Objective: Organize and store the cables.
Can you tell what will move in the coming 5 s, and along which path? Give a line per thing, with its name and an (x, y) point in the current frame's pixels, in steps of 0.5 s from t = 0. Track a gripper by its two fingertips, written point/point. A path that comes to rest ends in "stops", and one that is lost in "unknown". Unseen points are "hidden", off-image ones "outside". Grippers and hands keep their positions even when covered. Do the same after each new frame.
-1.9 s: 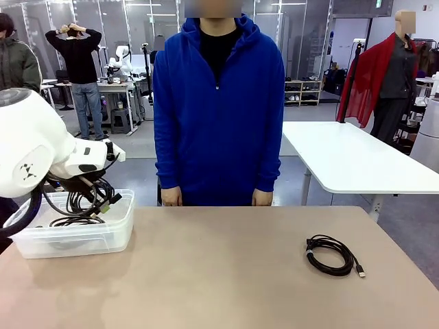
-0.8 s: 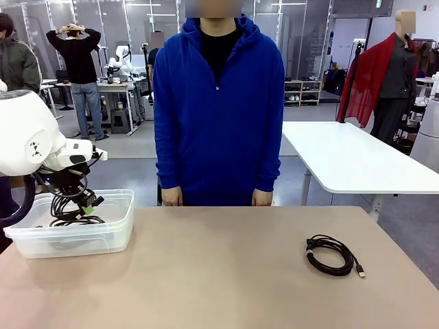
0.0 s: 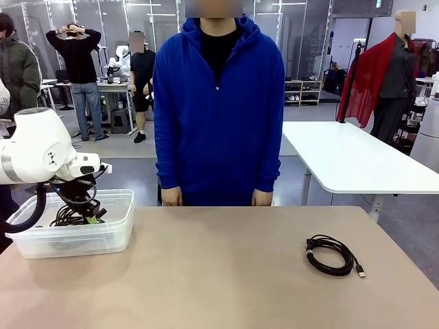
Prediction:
robot's left gripper: (91, 222)/(88, 221) (93, 224)/(89, 223) (93, 223)/(89, 221) (94, 223)/(87, 220) (96, 221)/(85, 217) (101, 218)/(81, 210) stops

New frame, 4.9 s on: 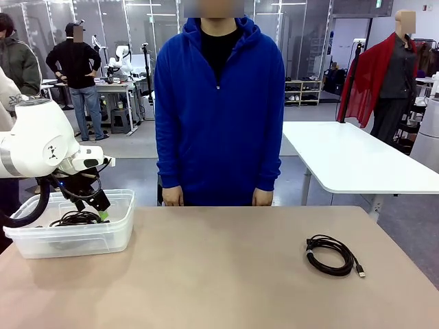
robot's left gripper: (103, 217)/(82, 209) (103, 216)/(82, 208) (94, 201)/(76, 189) (86, 205)/(71, 189) (75, 217)/(61, 200) (76, 214)/(61, 197) (75, 218)/(61, 201) (78, 219)/(65, 201) (80, 220)/(67, 202) stops
robot's right gripper: outside outside outside outside outside (426, 186)/(424, 205) (387, 192)/(374, 211) (360, 228)/(341, 242) (346, 241)/(323, 253) (325, 246)/(300, 256) (321, 238)/(295, 247)

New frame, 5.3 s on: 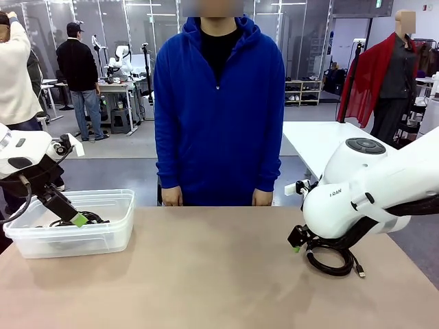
coiled black cable with grey tie: (331, 256) (331, 256) (330, 256) (330, 256) (329, 248) (329, 241) (328, 233) (279, 240) (239, 249) (227, 258) (226, 260)
robot's right gripper: (322, 239)/(296, 249) (326, 250)/(298, 253) (320, 255)/(294, 253) (314, 254)/(297, 252) (308, 252)/(304, 252) (310, 238)/(306, 238) (305, 227)/(301, 227) (260, 232)/(257, 232) (217, 240)/(214, 239) (213, 253)/(202, 251) (222, 249)/(193, 244)

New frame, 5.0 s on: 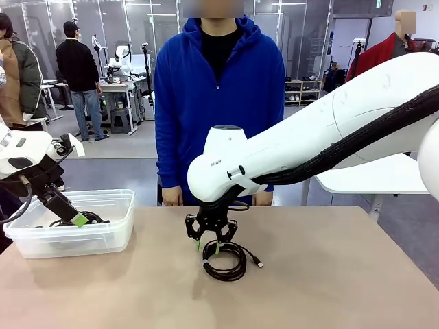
robot's left gripper: (80, 223)/(67, 205) (80, 223)/(67, 205) (80, 223)/(67, 205) (103, 228)/(89, 210) (135, 227)/(125, 205) (185, 232)/(171, 216) (199, 244)/(178, 231) (208, 252)/(183, 243) (212, 255)/(186, 248) (214, 257)/(186, 252) (215, 260)/(184, 259)
robot's right gripper: (222, 249)/(193, 244) (234, 241)/(203, 238) (277, 223)/(248, 226) (332, 215)/(313, 221) (401, 208)/(405, 217) outside outside outside stops

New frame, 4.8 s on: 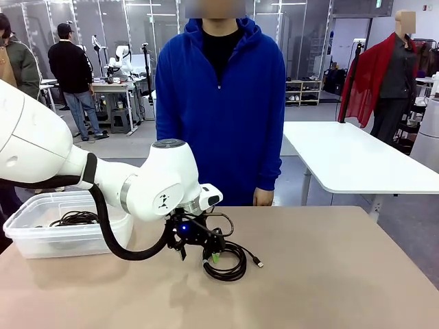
coiled black cable with grey tie: (226, 260) (226, 260) (226, 260) (226, 260) (226, 261) (224, 260) (226, 256) (206, 223) (183, 211) (165, 204) (132, 189)
robot's left gripper: (216, 261)/(186, 257) (219, 258)/(187, 258) (226, 265)/(193, 266) (222, 264)/(191, 264) (207, 266)/(198, 266) (205, 267)/(201, 267) (207, 258)/(203, 258) (183, 214)/(180, 213) (167, 208)/(163, 207) (149, 194)/(146, 193) (119, 178)/(117, 177)

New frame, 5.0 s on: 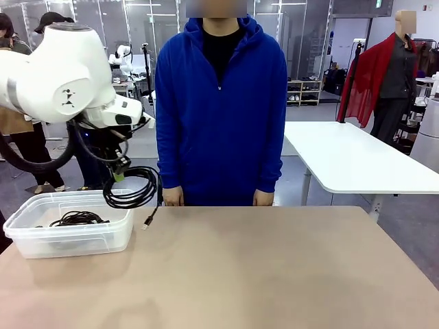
coiled black cable with grey tie: (132, 189) (110, 187) (110, 188) (110, 188) (100, 190) (94, 198) (87, 207) (84, 216) (86, 219) stops
robot's left gripper: (119, 178)/(117, 177) (101, 177)/(99, 175) (103, 179)/(101, 177) (100, 178)/(99, 176) (85, 177)/(83, 175) (80, 183)/(77, 182) (73, 202)/(71, 200) (66, 221)/(64, 220) (74, 225)/(59, 219) (76, 225)/(59, 218) (78, 217)/(55, 211)

